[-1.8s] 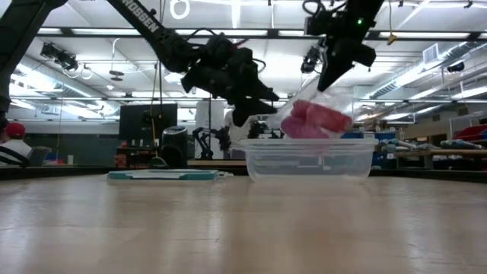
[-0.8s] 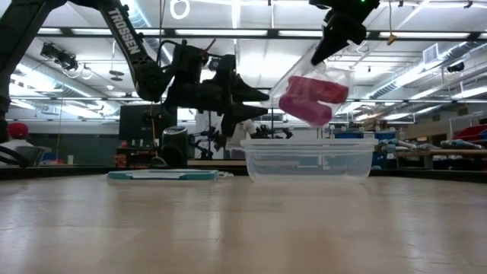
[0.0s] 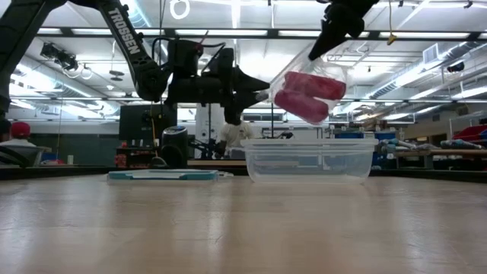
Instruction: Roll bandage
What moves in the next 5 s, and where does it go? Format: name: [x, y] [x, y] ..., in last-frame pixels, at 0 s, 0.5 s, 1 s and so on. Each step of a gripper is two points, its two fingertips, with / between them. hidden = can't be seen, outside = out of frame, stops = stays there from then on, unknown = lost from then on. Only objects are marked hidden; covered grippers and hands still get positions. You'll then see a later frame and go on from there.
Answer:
clear zip bag: [310, 84] [309, 85] [293, 117] [306, 130] [319, 133] [327, 129] [326, 133] [328, 132] [332, 123] [339, 113] [327, 100]
pink bandage roll: [301, 106] [301, 104] [272, 129] [282, 142] [293, 145] [299, 140] [298, 141] [300, 138] [303, 130] [309, 122] [298, 108]
red bandage roll: [315, 86] [314, 84] [291, 128] [304, 140] [317, 142] [323, 138] [322, 141] [325, 139] [327, 131] [334, 123] [323, 110]
robot's left gripper: [269, 97]/[270, 88] [270, 96]/[270, 95] [268, 94]/[268, 92] [281, 101]/[281, 100] [290, 102]/[290, 101] [294, 100]/[294, 99] [296, 98]/[296, 97] [294, 100]/[295, 99] [288, 103]/[291, 99] [302, 93]/[304, 89] [285, 71]/[287, 66]
robot's right gripper: [309, 58]/[309, 58] [308, 57]/[308, 57] [334, 69]/[335, 69] [333, 58]/[332, 58] [310, 55]/[310, 56] [312, 84]/[312, 85] [315, 95]/[316, 96] [318, 99]/[318, 99] [323, 89]/[323, 89] [334, 81]/[334, 81] [323, 69]/[323, 69]

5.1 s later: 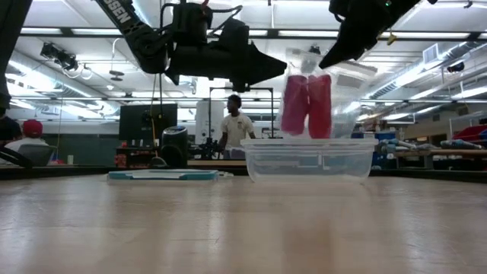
clear zip bag: [324, 97] [317, 92] [315, 97] [307, 110] [307, 113] [308, 112] [309, 112] [305, 114] [298, 112] [289, 107] [290, 108]
pink bandage roll: [294, 105] [288, 98] [286, 101] [281, 112] [279, 113] [281, 111] [282, 111] [277, 111] [271, 106] [264, 100] [266, 102]
red bandage roll: [320, 107] [313, 101] [310, 107] [304, 121] [303, 125] [304, 122] [304, 122] [299, 125] [290, 124] [282, 122] [286, 122]
robot's left gripper: [286, 70]/[288, 65] [291, 59]/[293, 54] [294, 65]/[294, 65] [293, 78]/[293, 78] [292, 81]/[292, 81] [296, 77]/[296, 77] [296, 77]/[296, 77] [295, 78]/[295, 78] [295, 77]/[295, 77] [289, 70]/[289, 70] [288, 72]/[288, 72]
robot's right gripper: [320, 65]/[320, 65] [315, 59]/[315, 59] [314, 59]/[314, 60] [312, 54]/[313, 56] [306, 56]/[307, 58] [295, 63]/[295, 64] [297, 71]/[297, 71] [300, 74]/[300, 74] [306, 78]/[306, 79] [314, 84]/[314, 84] [306, 67]/[306, 68]

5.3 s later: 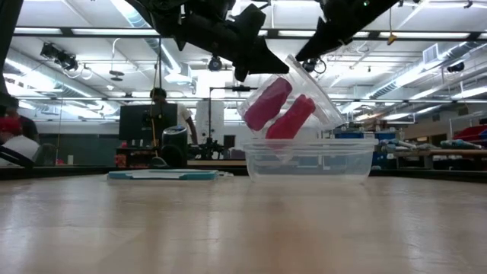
clear zip bag: [291, 108] [290, 109] [290, 109] [287, 111] [278, 113] [274, 106] [273, 90] [268, 79] [262, 73] [263, 71] [269, 63]
pink bandage roll: [267, 104] [267, 103] [267, 102] [266, 102] [262, 103] [260, 96] [256, 82] [251, 71] [245, 68] [245, 69] [250, 60]
red bandage roll: [289, 123] [288, 123] [286, 124] [284, 125] [279, 127] [276, 121] [272, 106] [268, 95] [263, 91] [263, 92] [269, 83]
robot's left gripper: [289, 72]/[289, 72] [290, 70]/[290, 70] [289, 71]/[289, 71] [290, 71]/[290, 71] [289, 73]/[289, 73] [287, 62]/[287, 62] [281, 49]/[281, 49] [274, 39]/[274, 39] [269, 28]/[269, 28] [275, 16]/[275, 16] [276, 14]/[276, 14]
robot's right gripper: [296, 57]/[297, 58] [294, 66]/[295, 66] [293, 67]/[293, 67] [295, 75]/[295, 75] [298, 83]/[298, 83] [298, 83]/[299, 83] [303, 87]/[303, 87] [308, 92]/[308, 92] [316, 100]/[316, 101] [331, 53]/[329, 57] [327, 26]/[325, 30]

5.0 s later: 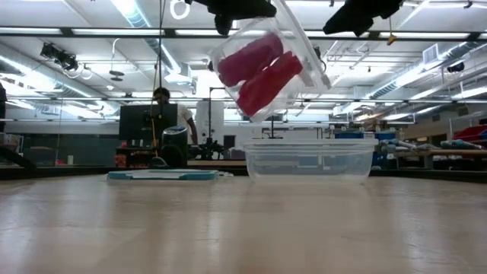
clear zip bag: [269, 63] [270, 67] [275, 68] [279, 64] [289, 76] [313, 92] [341, 108] [347, 116] [344, 118] [345, 116] [348, 117]
pink bandage roll: [250, 60] [255, 63] [259, 64] [270, 61] [283, 75] [305, 93] [330, 112] [335, 127] [333, 133] stops
red bandage roll: [269, 83] [273, 88] [278, 89] [284, 85] [294, 100] [325, 113] [360, 123] [367, 130] [364, 132] [367, 129] [368, 130]
robot's left gripper: [276, 14]/[276, 14] [277, 28]/[277, 28] [282, 22]/[282, 22] [285, 11]/[285, 11] [300, 26]/[300, 26] [300, 35]/[300, 35] [297, 70]/[298, 67] [298, 72]/[302, 64] [298, 74]/[303, 63] [308, 86]/[315, 77] [312, 80]/[312, 79]
robot's right gripper: [327, 26]/[325, 30] [311, 39]/[308, 40] [310, 42]/[306, 41] [304, 46]/[300, 42] [306, 49]/[302, 48] [318, 67]/[318, 67] [344, 57]/[344, 57] [349, 84]/[349, 84] [338, 75]/[338, 75] [342, 71]/[342, 71] [346, 72]/[346, 72]

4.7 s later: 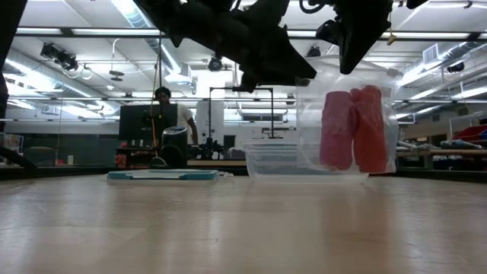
clear zip bag: [347, 116] [348, 118] [340, 123] [338, 124] [341, 124] [344, 124] [343, 125] [342, 126] [343, 127] [345, 129] [349, 131]
pink bandage roll: [337, 131] [334, 132] [319, 135] [324, 138] [325, 139] [326, 140] [326, 141] [328, 142] [331, 144] [335, 146] [339, 148]
red bandage roll: [370, 129] [368, 131] [351, 142] [355, 143] [357, 143] [360, 142] [360, 143] [363, 143] [366, 143] [368, 144] [371, 144]
robot's left gripper: [309, 83]/[315, 76] [311, 81]/[312, 81] [313, 80]/[313, 79] [312, 81]/[312, 81] [310, 84]/[310, 84] [312, 82]/[312, 82] [311, 83]/[311, 83] [310, 83]/[310, 83] [310, 83]/[310, 83] [313, 87]/[313, 87] [315, 94]/[315, 94]
robot's right gripper: [344, 72]/[344, 72] [345, 72]/[344, 72] [335, 71]/[324, 72] [337, 81]/[322, 81] [340, 92]/[324, 91] [347, 90]/[327, 86] [385, 98]/[361, 97] [415, 114]/[388, 112] [383, 96]/[359, 93] [333, 92]/[317, 88] [336, 82]/[321, 79]

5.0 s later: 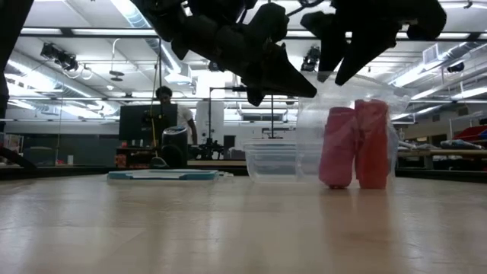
blue bandage: hidden hidden hidden hidden hidden hidden hidden hidden hidden [480, 123] [456, 87]
robot's left gripper: [315, 94]/[315, 94] [314, 95]/[314, 95] [311, 100]/[311, 100] [309, 104]/[309, 104] [309, 104]/[309, 104] [310, 103]/[310, 103] [309, 103]/[309, 103] [309, 104]/[309, 104] [307, 107]/[307, 107] [308, 105]/[308, 105] [309, 98]/[309, 98]
robot's right gripper: [336, 82]/[321, 79] [395, 51]/[377, 61] outside outside outside outside outside outside outside outside outside

